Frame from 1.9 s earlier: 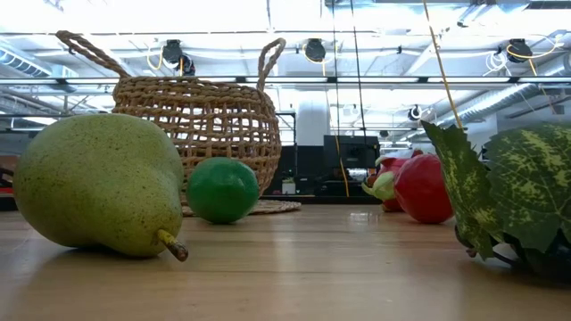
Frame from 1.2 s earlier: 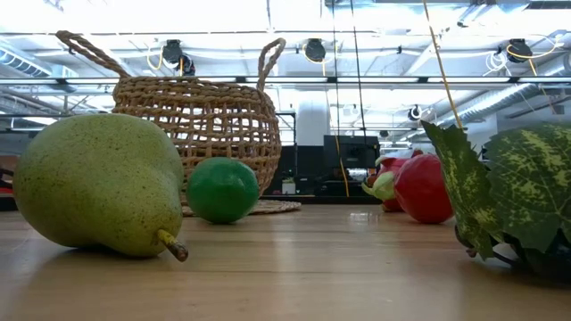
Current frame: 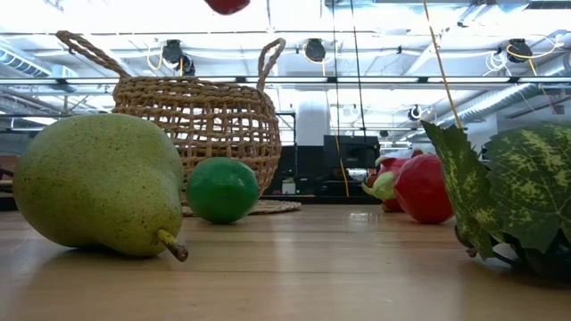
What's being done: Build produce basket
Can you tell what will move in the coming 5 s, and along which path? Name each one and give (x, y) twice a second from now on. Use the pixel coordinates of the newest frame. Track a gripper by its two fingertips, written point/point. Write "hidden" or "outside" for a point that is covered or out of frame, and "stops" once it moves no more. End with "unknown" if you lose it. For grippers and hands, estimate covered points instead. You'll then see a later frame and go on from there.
small red fruit: (227, 1) (217, 54) (209, 101) (209, 122) hidden hidden hidden hidden hidden hidden hidden
robot's left gripper: outside (211, 44)/(211, 44) (216, 84)/(216, 84) (215, 107)/(216, 107) (214, 125)/(215, 125) (212, 125)/(217, 126) (215, 98)/(222, 96) (207, 42)/(212, 37) (208, 18)/(211, 11) (207, 4)/outside outside
robot's right gripper: outside outside outside outside outside outside outside (315, 34)/(316, 37) (401, 75)/(402, 80) (566, 122)/(567, 127) outside

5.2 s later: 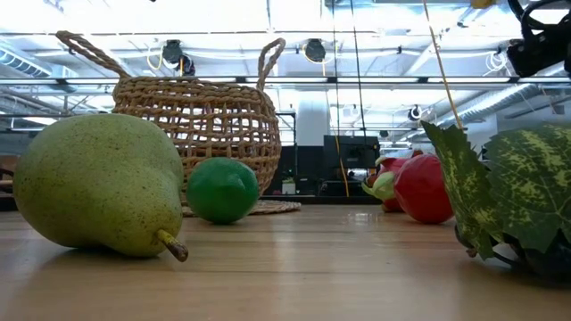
robot's right gripper: outside outside outside outside (566, 184)/outside outside outside outside outside (569, 191)/outside (562, 190)/(565, 186)

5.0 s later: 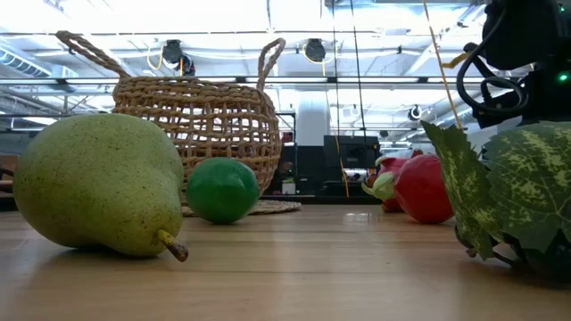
red apple: hidden hidden hidden (399, 77) (354, 34) (328, 14) (322, 11) (322, 9) (320, 7) (314, 4) (309, 1)
robot's right gripper: (562, 190)/(565, 186) (561, 185)/(562, 185) (512, 151)/(512, 151) (417, 66)/(417, 66) (372, 40)/(372, 40) (345, 38)/(345, 38) (340, 43)/(340, 42) (332, 28)/(332, 28) (327, 18)/(326, 18) (324, 13)/(324, 13) (325, 11)/(325, 11)

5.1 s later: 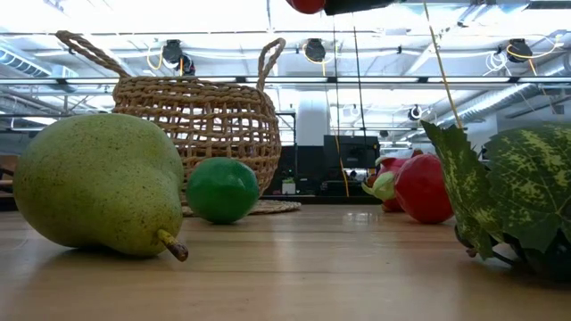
robot's right gripper: (325, 11)/(325, 11) (321, 3)/(322, 3) (323, 13)/(323, 13) (323, 14)/(323, 14) (324, 16)/(324, 16) (323, 14)/(323, 14) (323, 13)/(323, 14) (322, 8)/(322, 8) (320, 0)/(320, 0) outside outside

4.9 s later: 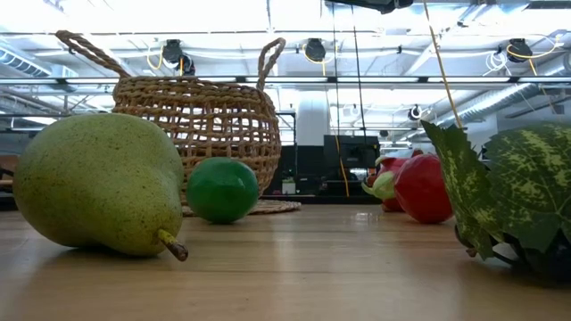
red apple: hidden hidden hidden (235, 18) (203, 65) (198, 108) (190, 121) hidden hidden hidden hidden
robot's left gripper: outside outside outside (216, 0)/outside (195, 69)/(206, 70) (185, 112)/(194, 120) (179, 118)/(191, 126) (174, 120)/(179, 129) (189, 92)/(197, 98) (190, 26)/(196, 11) outside
robot's right gripper: outside outside outside outside outside outside outside outside outside (384, 11)/(380, 46) (494, 60)/(471, 102)

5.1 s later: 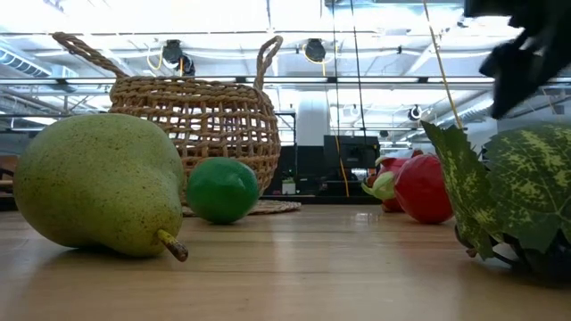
robot's right gripper: (531, 71)/(494, 108) outside/(569, 126) outside outside outside outside outside/(562, 95) (462, 11)/(439, 46) outside outside outside

